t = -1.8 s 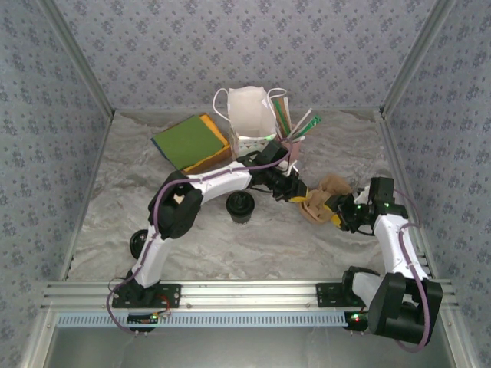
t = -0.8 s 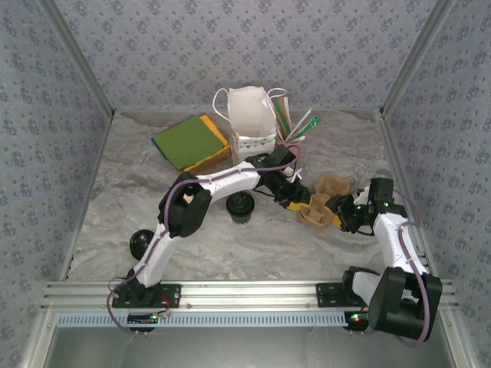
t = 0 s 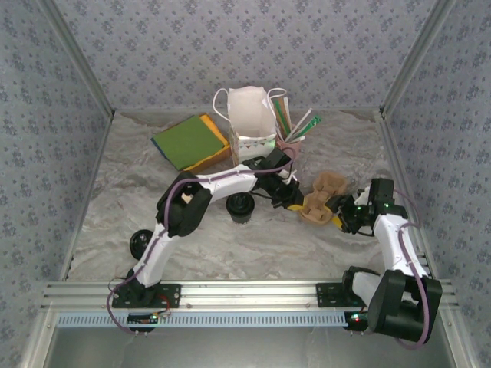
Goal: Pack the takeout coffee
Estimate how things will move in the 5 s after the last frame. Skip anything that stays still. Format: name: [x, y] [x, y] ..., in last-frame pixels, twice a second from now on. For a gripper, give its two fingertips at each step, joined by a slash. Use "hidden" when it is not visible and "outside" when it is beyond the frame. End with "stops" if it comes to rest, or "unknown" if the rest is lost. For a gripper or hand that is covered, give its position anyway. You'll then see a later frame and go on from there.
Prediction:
brown pulp cup carrier: [323, 196] [322, 192] [321, 190] [320, 191] [319, 190] [320, 188] [320, 186] [319, 186] [317, 186] [319, 186] [311, 193]
brown pulp cup carrier: [323, 199] [322, 196] [321, 194] [320, 194] [319, 193] [320, 191] [320, 189] [319, 189] [317, 189] [319, 189] [311, 196]
robot's left gripper: [302, 208]/[303, 208] [303, 203]/[304, 203] [303, 203]/[304, 203] [304, 204]/[305, 203] [302, 204]/[306, 203] [302, 198]/[310, 195] [301, 198]/[314, 193] [301, 203]/[315, 197] [304, 198]/[318, 192] [304, 195]/[313, 192] [299, 194]/[312, 190]
robot's right gripper: [325, 207]/[332, 219] [326, 204]/[331, 216] [326, 202]/[330, 212] [325, 205]/[328, 211] [328, 207]/[329, 209] [329, 204]/[330, 206] [328, 204]/[328, 206] stops

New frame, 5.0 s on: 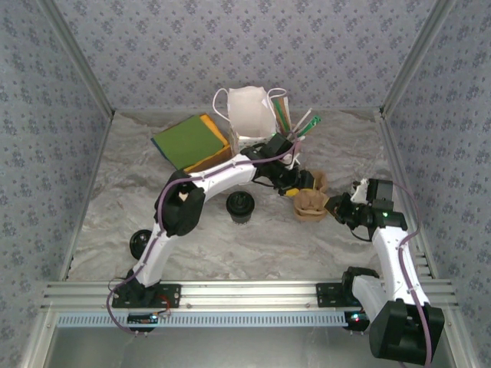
brown pulp cup carrier: [311, 193] [306, 202] [309, 201] stops
robot's left gripper: [299, 194]/[312, 190] [296, 193]/[310, 189] [289, 193]/[303, 191] [292, 184]/[303, 183] [292, 184]/[303, 184] [294, 187]/[304, 187] [296, 188]/[306, 187] [296, 188]/[306, 187] [298, 188]/[307, 187] [300, 183]/[309, 182] [293, 187]/[303, 186]
robot's right gripper: [324, 206]/[325, 207] [323, 210]/[325, 212] [322, 209]/[327, 214] [326, 199]/[330, 203] [325, 190]/[329, 194] [323, 189]/[328, 193] stops

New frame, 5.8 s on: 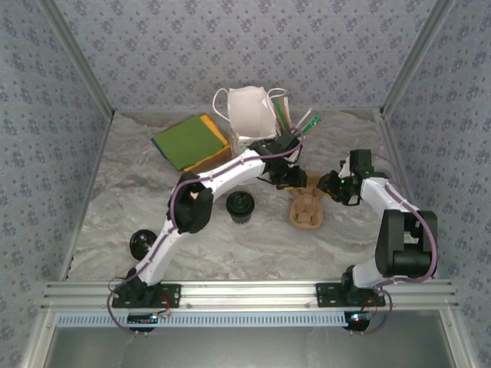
brown pulp cup carrier: [308, 199] [308, 198] [307, 198] [306, 198] [306, 197] [306, 197] [305, 197] [305, 193] [306, 190] [307, 187] [308, 184]
robot's left gripper: [292, 189]/[303, 188] [293, 190]/[303, 189] [293, 190]/[303, 188] [292, 189]/[302, 188] [293, 188]/[303, 187] [293, 188]/[303, 187] [293, 188]/[303, 187] [292, 184]/[305, 183] [287, 183]/[299, 184] [287, 198]/[295, 200] [292, 197]/[294, 198]
robot's right gripper: [318, 187]/[323, 192] [316, 185]/[321, 189] [317, 183]/[320, 187] [314, 184]/[318, 190] [314, 184]/[318, 189] [314, 183]/[318, 188] [315, 189]/[317, 191] [321, 185]/[322, 186] [327, 184]/[327, 184] [327, 181]/[328, 182] [326, 179]/[332, 187]

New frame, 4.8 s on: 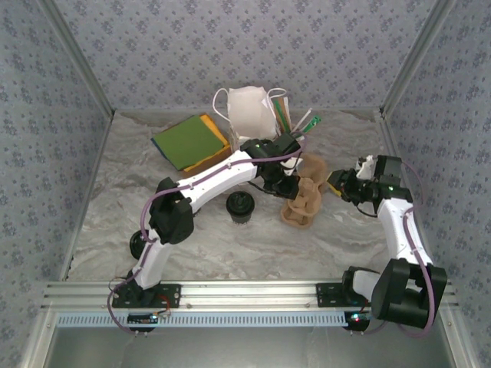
brown pulp cup carrier: [308, 185] [310, 182] [312, 180] [314, 180] [315, 182] [319, 173] [315, 137] [281, 104] [254, 92] [249, 100] [249, 111]
robot's left gripper: [291, 198]/[293, 198] [293, 196]/[295, 196] [296, 194]/[298, 194] [297, 195]/[299, 195] [296, 195]/[302, 196] [284, 171]/[307, 174] [243, 135]/[271, 135] [204, 128]/[230, 123] [205, 119]/[223, 115] [209, 116]/[223, 112] [213, 110]/[222, 108]
robot's right gripper: [326, 180]/[330, 185] [320, 188]/[327, 195] [318, 199]/[323, 204] [317, 200]/[320, 203] [318, 200]/[319, 201] [322, 192]/[323, 193] [321, 160]/[323, 160] [293, 127]/[295, 127] [269, 113]/[271, 112] [263, 115]/[265, 114] [262, 124]/[265, 123]

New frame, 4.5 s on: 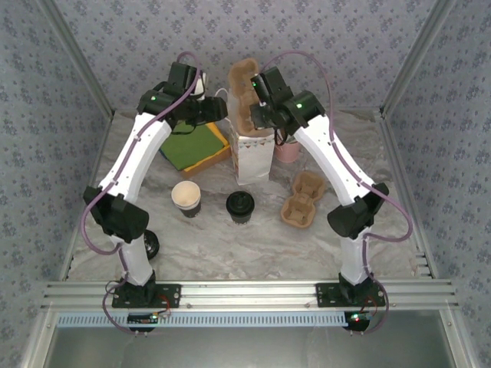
brown pulp cup carrier: [249, 100] [249, 111] [250, 115] [250, 118] [249, 120] [249, 124] [251, 124] [253, 120] [252, 122] [252, 125] [252, 127]
robot's left gripper: [209, 116]/[223, 112] [213, 110]/[222, 108] [217, 109]/[221, 108] [224, 112]/[227, 111] [225, 112]/[228, 111] [223, 113]/[225, 113] [223, 115]/[225, 114] stops
robot's right gripper: [263, 115]/[265, 114] [262, 124]/[265, 123] [264, 127]/[267, 126] [262, 123]/[265, 122] [262, 125]/[264, 124] [264, 134]/[266, 133] [264, 131]/[266, 131] [267, 127]/[269, 127] [268, 132]/[270, 131] [265, 134]/[267, 133] [261, 135]/[263, 135]

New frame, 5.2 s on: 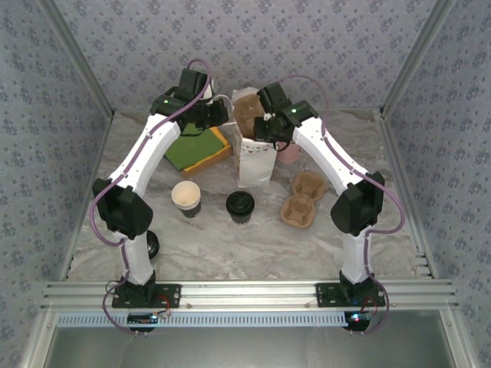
brown pulp cup carrier: [252, 128] [252, 129] [252, 131] [256, 153] [259, 156] stops
robot's right gripper: [262, 136]/[263, 136] [262, 135]/[264, 136] [261, 136]/[264, 137] [259, 135]/[268, 138] [259, 133]/[269, 135] [259, 133]/[270, 135] [259, 132]/[272, 133] [254, 124]/[271, 124] [273, 126]/[289, 126] [277, 128]/[293, 128] [280, 129]/[297, 130]

